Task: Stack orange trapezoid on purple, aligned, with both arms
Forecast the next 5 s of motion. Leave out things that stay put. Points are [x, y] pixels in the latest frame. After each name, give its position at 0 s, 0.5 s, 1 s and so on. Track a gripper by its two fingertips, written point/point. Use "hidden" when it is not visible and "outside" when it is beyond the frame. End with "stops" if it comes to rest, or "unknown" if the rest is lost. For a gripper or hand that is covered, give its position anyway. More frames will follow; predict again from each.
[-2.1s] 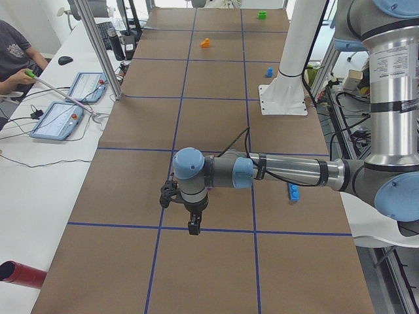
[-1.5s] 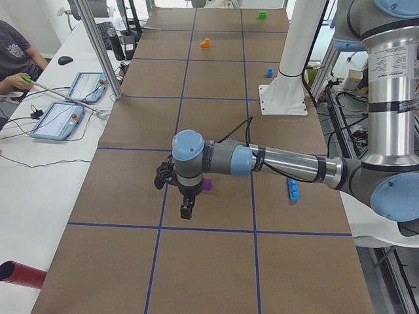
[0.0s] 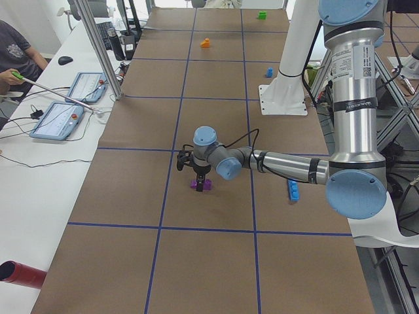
purple trapezoid block: [201, 185] [201, 182] [201, 179] [195, 148] [186, 110] [187, 92] [190, 92] [193, 96] stops
robot's left gripper: [199, 190]/[201, 173] [202, 192]/[204, 178] [205, 186]/[206, 180] [197, 162]/[200, 156] [187, 114]/[190, 110] [188, 92]/[191, 90] [191, 97]/[194, 94] [195, 99]/[198, 96] [190, 96]/[199, 89] [181, 87]/[190, 78] [183, 87]/[191, 77]
robot's right gripper: [207, 5]/[206, 0] [207, 5]/[206, 1] [207, 5]/[206, 1] [207, 5]/[206, 1] [207, 5]/[207, 1] [207, 6]/[207, 2] [207, 6]/[207, 2] [207, 6]/[207, 2] [206, 6]/[206, 2] [204, 13]/[205, 9] [206, 32]/[206, 27]

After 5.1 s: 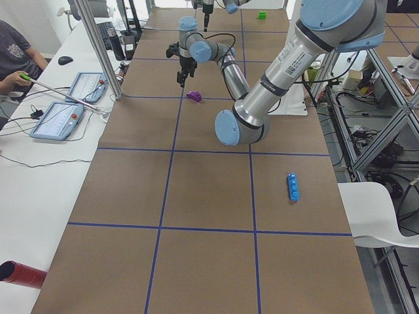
orange trapezoid block: hidden hidden hidden hidden hidden hidden hidden [192, 71] [194, 75] [197, 82] hidden
robot's left gripper: [183, 87]/[192, 78] [183, 88]/[192, 79] [183, 90]/[192, 81] [183, 91]/[192, 81] [184, 91]/[193, 81] [185, 94]/[194, 85] [182, 101]/[191, 92] [172, 122]/[183, 112] [166, 140]/[179, 129] stops
robot's right gripper: [206, 35]/[207, 30] [207, 45]/[207, 39] [207, 49]/[207, 43] [208, 50]/[208, 44] [207, 50]/[207, 47] [200, 45]/[200, 43] [189, 50]/[190, 48] [188, 72]/[191, 70] [194, 86]/[198, 84] [196, 91]/[200, 88] [195, 92]/[199, 90]

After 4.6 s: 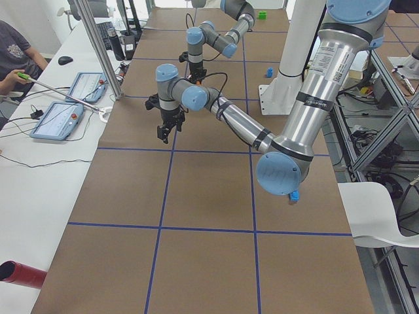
orange trapezoid block: [197, 83] hidden hidden hidden hidden hidden hidden hidden [195, 92] stops
robot's left gripper: [166, 143]/[179, 132] [166, 143]/[179, 132] [167, 144]/[179, 133] [167, 144]/[179, 133] [167, 144]/[179, 133] [167, 144]/[179, 133] [167, 144]/[179, 133] [163, 147]/[176, 136] [162, 178]/[177, 164] [172, 204]/[185, 187] [179, 217]/[191, 198]
robot's right gripper: [196, 91]/[200, 89] [195, 93]/[199, 90] [194, 93]/[198, 91] [195, 95]/[199, 93] [195, 97]/[199, 94] [194, 98]/[199, 95] [188, 90]/[198, 85] [191, 60]/[200, 54] [192, 31]/[196, 24] [200, 12]/[201, 5] [206, 13]/[206, 7]

